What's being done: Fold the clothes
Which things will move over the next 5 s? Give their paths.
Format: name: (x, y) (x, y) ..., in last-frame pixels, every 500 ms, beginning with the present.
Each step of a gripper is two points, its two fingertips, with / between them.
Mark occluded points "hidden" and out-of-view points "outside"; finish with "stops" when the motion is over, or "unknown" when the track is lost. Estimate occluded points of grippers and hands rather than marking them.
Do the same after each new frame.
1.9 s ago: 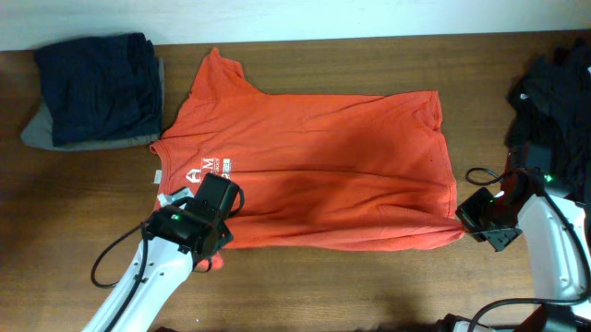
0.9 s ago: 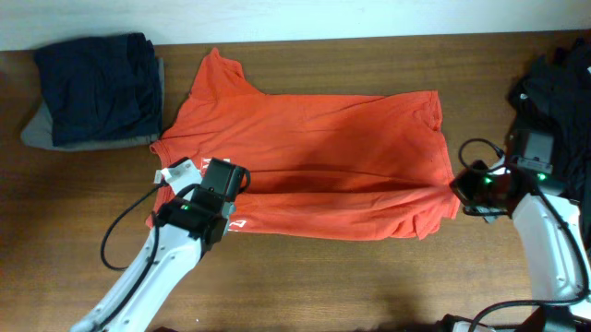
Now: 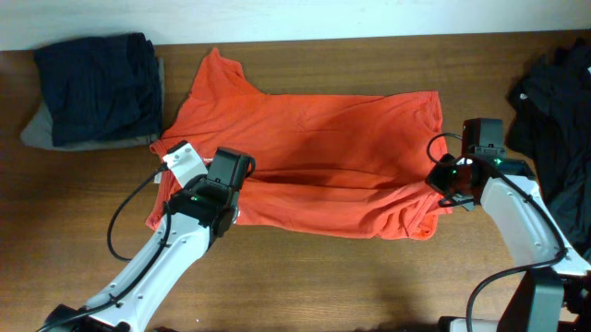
robot's left gripper: (189, 179)/(190, 178) (191, 168)/(194, 166) (187, 161)/(190, 159) (177, 156)/(180, 154) (166, 166)/(206, 147) (193, 207)/(232, 187) (187, 208)/(219, 181) (211, 195)/(218, 188) (211, 162)/(212, 161) (195, 150)/(200, 147) (182, 152)/(201, 144)
robot's right gripper: (441, 184)/(441, 184) (445, 180)/(445, 181) (444, 176)/(444, 177) (448, 167)/(448, 168) (427, 159)/(465, 181) (411, 163)/(447, 186) (405, 172)/(441, 193) (405, 172)/(441, 193) (405, 172)/(441, 193) (405, 172)/(442, 192) (408, 186)/(435, 200)

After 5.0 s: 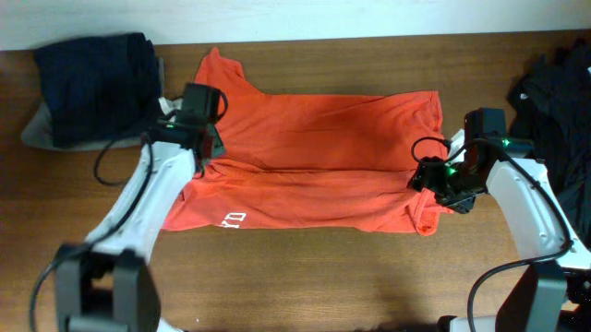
robot's left gripper: (182, 152)/(201, 144) (203, 184)/(221, 177) (213, 198)/(228, 193) (214, 197)/(228, 191) (211, 197)/(227, 191) (199, 197)/(214, 192) (193, 199)/(210, 194) (182, 201)/(199, 194) stops
robot's right gripper: (408, 186)/(435, 200) (418, 208)/(418, 208) (414, 213)/(414, 213) (409, 219)/(409, 219) (420, 222)/(420, 222) (446, 222)/(446, 222) (427, 206)/(436, 209) (417, 203)/(433, 208) (408, 208)/(423, 213) (410, 213)/(413, 214) (416, 215)/(416, 215)

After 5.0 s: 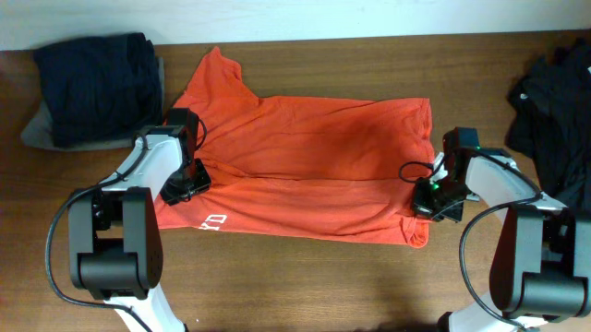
orange t-shirt: (290, 163) (290, 163) (290, 163) (290, 163) (292, 163) (298, 166) (304, 169) (310, 170) (316, 170) stops
robot's left gripper: (177, 201)/(195, 194) (177, 202)/(195, 194) (177, 202)/(194, 194) (169, 179)/(187, 171) (193, 179)/(214, 172) (194, 185)/(215, 179) (185, 186)/(215, 178) (187, 178)/(218, 171) (195, 187)/(224, 175) (204, 179)/(229, 161) (214, 183)/(236, 163)
robot's right gripper: (416, 215)/(416, 215) (432, 207)/(432, 207) (435, 210)/(450, 216) (424, 188)/(438, 194) (398, 206)/(398, 206) (395, 228)/(395, 228) (423, 230)/(423, 230) (454, 207)/(463, 213) (434, 179)/(471, 204) (416, 178)/(454, 198) (412, 176)/(450, 196)

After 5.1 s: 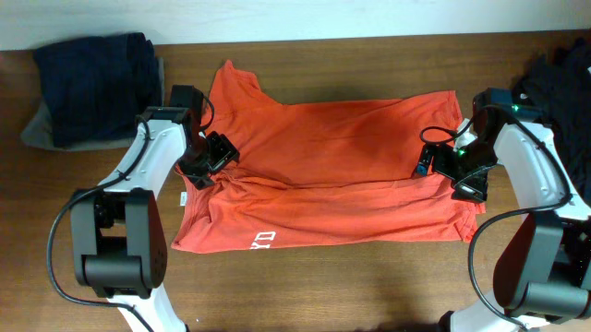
robot's left gripper: (214, 182)/(236, 161) (221, 174)/(230, 165) (228, 175)/(228, 175) (227, 162)/(227, 162) (226, 140)/(234, 135) (213, 143)/(245, 129) (212, 148)/(233, 144) (221, 184)/(229, 183) (204, 176)/(212, 175) (185, 183)/(188, 182) (172, 167)/(189, 163)

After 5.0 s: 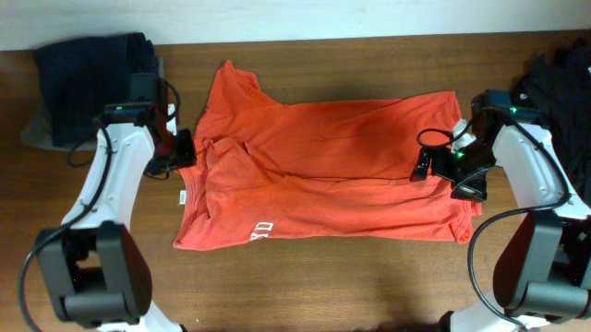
orange t-shirt: (319, 166) (319, 166) (319, 166) (319, 166) (315, 167) (302, 170) stops
robot's left gripper: (172, 167)/(189, 163) (193, 182)/(194, 182) (195, 182)/(195, 182) (194, 184)/(195, 184) (185, 183)/(185, 183) (172, 192)/(172, 192) (151, 167)/(159, 165) (157, 89)/(197, 77) (197, 72)/(232, 66) (194, 71)/(227, 66) (198, 81)/(227, 76)
robot's right gripper: (411, 179)/(449, 195) (411, 178)/(449, 194) (411, 177)/(449, 193) (411, 178)/(449, 194) (411, 178)/(449, 194) (411, 177)/(449, 193) (411, 170)/(449, 185) (408, 117)/(442, 128) (412, 83)/(447, 90) (406, 95)/(439, 101) (408, 92)/(442, 96)

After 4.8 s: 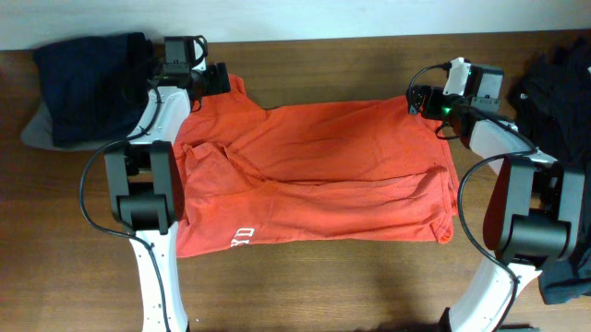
orange t-shirt: (302, 170) (302, 170) (302, 170) (302, 170) (302, 170) (302, 170) (302, 170) (301, 171) (301, 175) (302, 180) (302, 186)
robot's left gripper: (197, 80)/(227, 75) (197, 81)/(226, 76) (198, 83)/(226, 78) (198, 83)/(225, 78) (198, 83)/(225, 78) (198, 83)/(225, 78) (211, 82)/(211, 82) (210, 89)/(210, 89) (202, 88)/(202, 88) (187, 109)/(187, 109) (180, 124)/(180, 124)
robot's right gripper: (407, 93)/(441, 97) (408, 92)/(442, 96) (408, 92)/(442, 96) (409, 96)/(444, 98) (407, 102)/(440, 104) (406, 99)/(433, 101) (423, 101)/(423, 101) (424, 111)/(424, 111) (437, 97)/(437, 97) (444, 118)/(444, 118) (448, 128)/(449, 128)

